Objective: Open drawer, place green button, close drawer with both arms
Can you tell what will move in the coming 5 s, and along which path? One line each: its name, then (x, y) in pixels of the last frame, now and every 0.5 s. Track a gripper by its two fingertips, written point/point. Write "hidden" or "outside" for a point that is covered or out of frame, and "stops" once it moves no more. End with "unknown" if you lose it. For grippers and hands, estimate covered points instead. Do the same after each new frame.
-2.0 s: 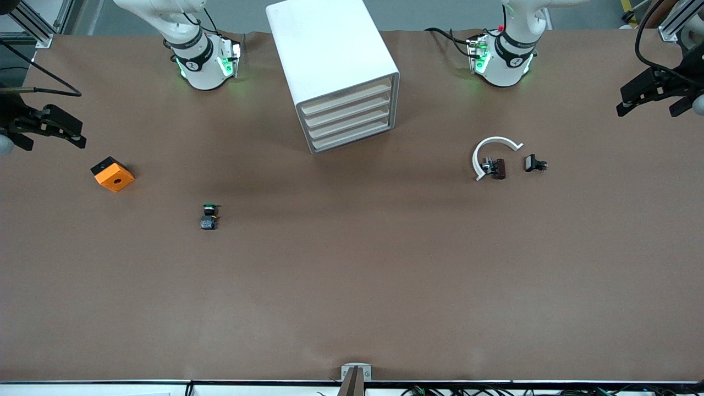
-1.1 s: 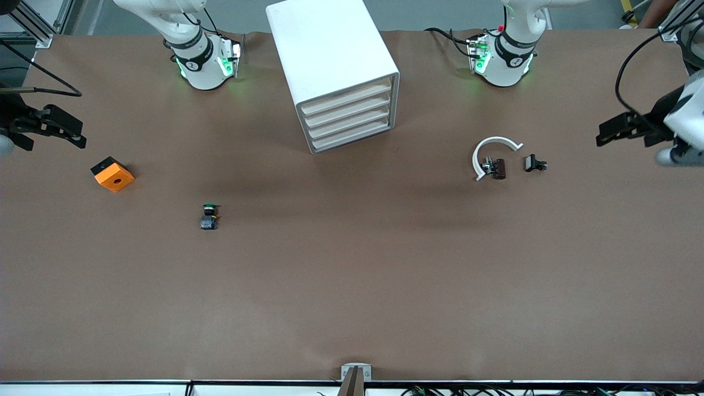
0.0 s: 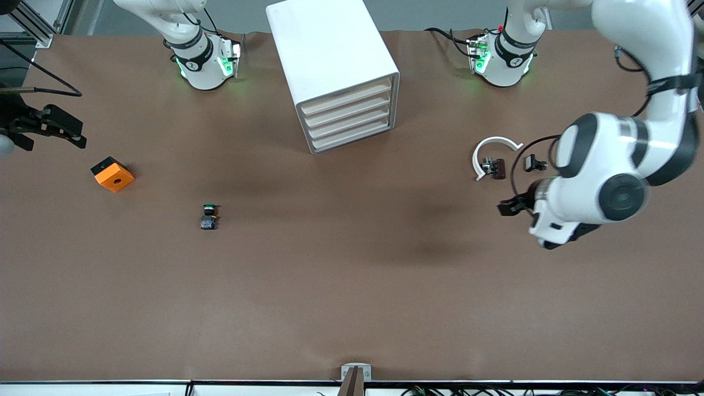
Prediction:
white drawer: (342, 103) (342, 103) (342, 103) (342, 103) (342, 103) (342, 103) (342, 103) (349, 118) (358, 137) stops
robot's left gripper: (506, 204)/(538, 189) (439, 204)/(457, 179) (419, 197)/(423, 168) (392, 181)/(390, 155) (372, 151)/(368, 130) (358, 132)/(355, 118) (353, 122)/(352, 118) (361, 139)/(360, 135) (373, 164)/(372, 160) (378, 183)/(376, 171) (399, 218)/(393, 192)
robot's right gripper: (34, 146)/(83, 144) (34, 146)/(83, 144) (35, 146)/(84, 144) (69, 151)/(119, 143) (131, 175)/(174, 164) (146, 202)/(184, 192) (168, 213)/(202, 210) (180, 221)/(211, 218) (188, 224)/(217, 222) (190, 224)/(217, 223) (197, 222)/(216, 223)

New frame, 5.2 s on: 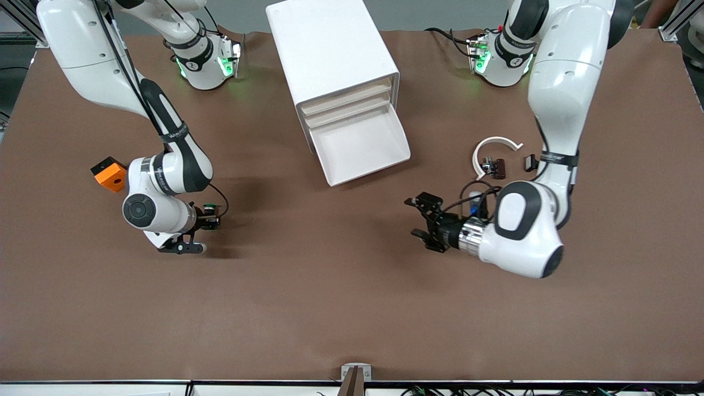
green push button: (209, 217) (217, 202) (235, 184) (299, 153) (345, 144) (354, 146) (363, 147) stops
robot's left gripper: (413, 231)/(407, 203) (472, 261)/(463, 223) (526, 260)/(520, 218) (548, 239)/(561, 204) (548, 219)/(572, 193) (512, 216)/(537, 194) (479, 205)/(504, 187) (460, 205)/(485, 189) (433, 208)/(457, 192) (394, 200)/(419, 187) (368, 180)/(393, 169)
robot's right gripper: (201, 222)/(214, 222) (203, 217)/(215, 218) (222, 186)/(235, 190) (294, 144)/(305, 152) (332, 143)/(340, 155) (347, 143)/(354, 154) (353, 141)/(360, 152) (355, 144)/(363, 155) (349, 138)/(366, 163) (311, 122)/(334, 149) (244, 112)/(279, 130)

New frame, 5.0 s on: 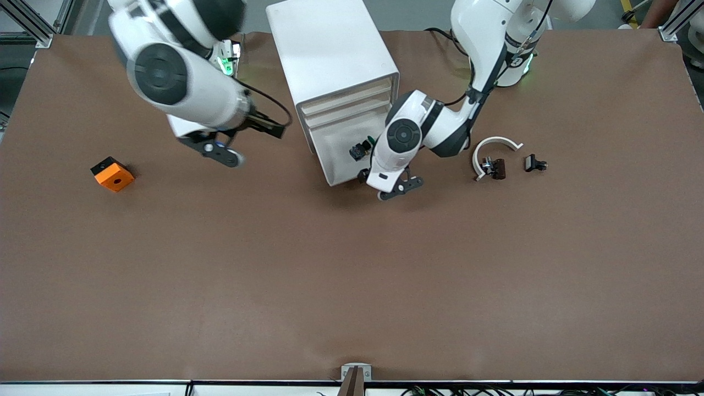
green push button: (362, 147) (350, 126) hidden hidden hidden hidden hidden hidden hidden hidden hidden
white drawer: (359, 142) (348, 119) (342, 103) stops
robot's left gripper: (367, 179)/(393, 169) (347, 155)/(372, 145) (339, 137)/(364, 127) (354, 170)/(378, 156) (431, 225)/(456, 205) (515, 241)/(544, 219) (564, 203)/(600, 182) (609, 158)/(656, 143) (614, 136)/(662, 129) (600, 111)/(647, 108) (600, 113)/(646, 112)
robot's right gripper: (243, 112)/(277, 130) (165, 118)/(203, 125) (126, 131)/(164, 131) (97, 117)/(137, 116) (73, 109)/(115, 109) (58, 105)/(102, 106) (50, 123)/(93, 124) (52, 143)/(94, 145) (46, 144)/(89, 146) stops

